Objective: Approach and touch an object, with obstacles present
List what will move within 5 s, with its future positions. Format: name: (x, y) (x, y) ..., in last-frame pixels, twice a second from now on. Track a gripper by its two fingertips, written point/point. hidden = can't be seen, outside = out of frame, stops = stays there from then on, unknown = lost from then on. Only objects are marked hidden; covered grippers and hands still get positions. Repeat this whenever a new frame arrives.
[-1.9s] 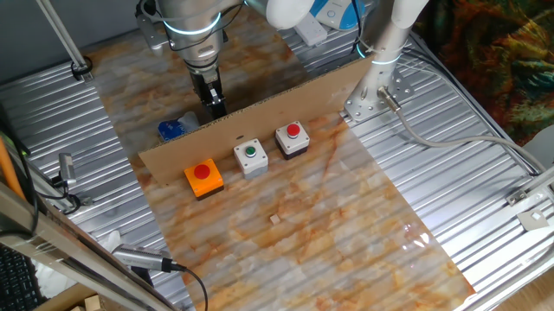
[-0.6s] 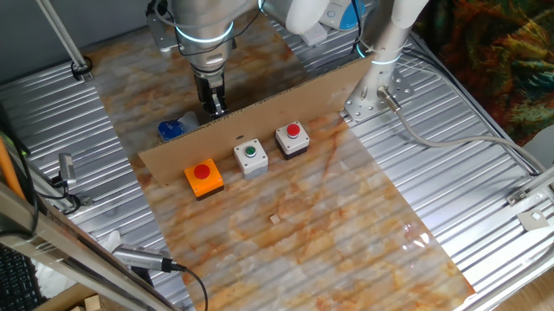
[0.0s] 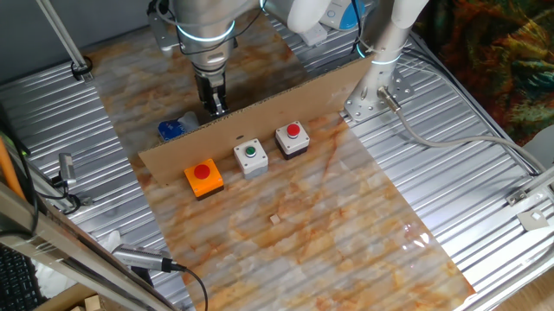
gripper: (212, 114)/(212, 114) (213, 111)/(213, 111) (214, 107)/(214, 107) (214, 104)/(214, 104) (214, 103)/(214, 103) (212, 104)/(212, 104) (201, 106)/(201, 106) (195, 111)/(195, 111) (193, 121)/(193, 121) (192, 133)/(192, 133) (194, 144)/(194, 144)

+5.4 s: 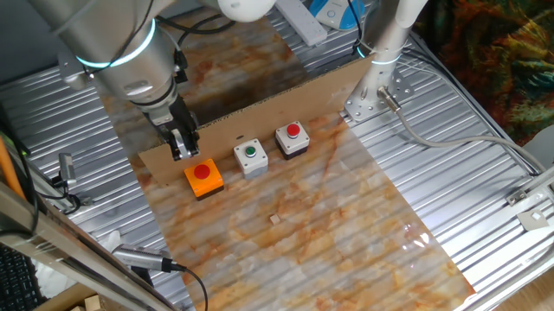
gripper: (195, 149)/(195, 149) (195, 149)/(195, 149) (195, 149)/(195, 149) (195, 149)/(195, 149) (194, 150)/(194, 150) (195, 149)/(195, 149) (194, 149)/(194, 149) (195, 149)/(195, 149) (194, 150)/(194, 150) (193, 156)/(193, 156) (194, 162)/(194, 162)

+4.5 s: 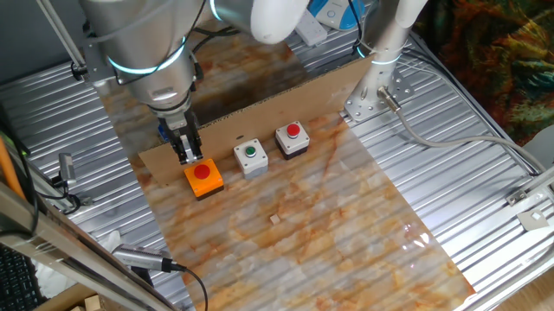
gripper: (193, 156)/(193, 156) (194, 162)/(194, 162) (196, 168)/(196, 168) (197, 171)/(197, 171) stops

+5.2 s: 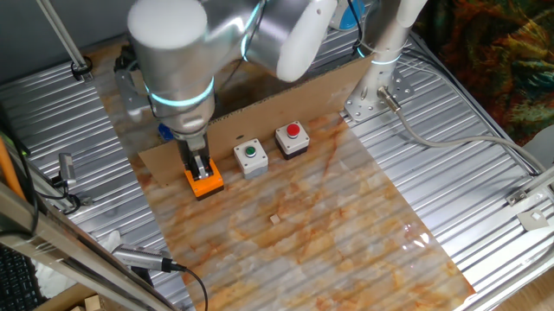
gripper: (197, 172)/(197, 172) (197, 172)/(197, 172) (197, 171)/(197, 171) (197, 171)/(197, 171) (197, 171)/(197, 171) (202, 170)/(202, 170) (214, 183)/(214, 183) (226, 181)/(226, 181) (233, 178)/(233, 178) (241, 178)/(241, 178) (243, 180)/(243, 180)

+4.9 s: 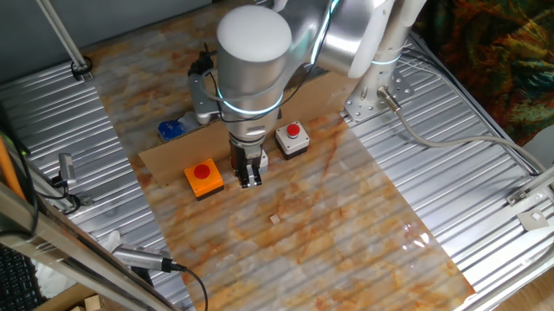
gripper: (243, 180)/(243, 180) (243, 180)/(243, 180) (242, 180)/(242, 180) (243, 181)/(243, 181) (243, 180)/(243, 180) (243, 180)/(243, 180) (244, 180)/(244, 180) (243, 183)/(243, 183) (241, 190)/(241, 190) (243, 197)/(243, 197) (246, 203)/(246, 203)

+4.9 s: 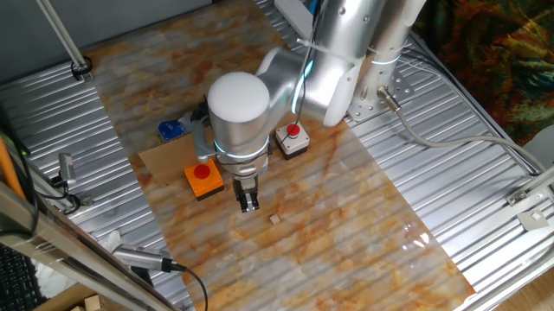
gripper: (245, 203)/(245, 203) (247, 206)/(247, 206) (248, 206)/(248, 206) (248, 206)/(248, 206) (248, 206)/(248, 206) (248, 205)/(248, 205) (248, 206)/(248, 206) (254, 208)/(254, 208) (263, 207)/(263, 207) (269, 207)/(269, 207) (271, 206)/(271, 206)

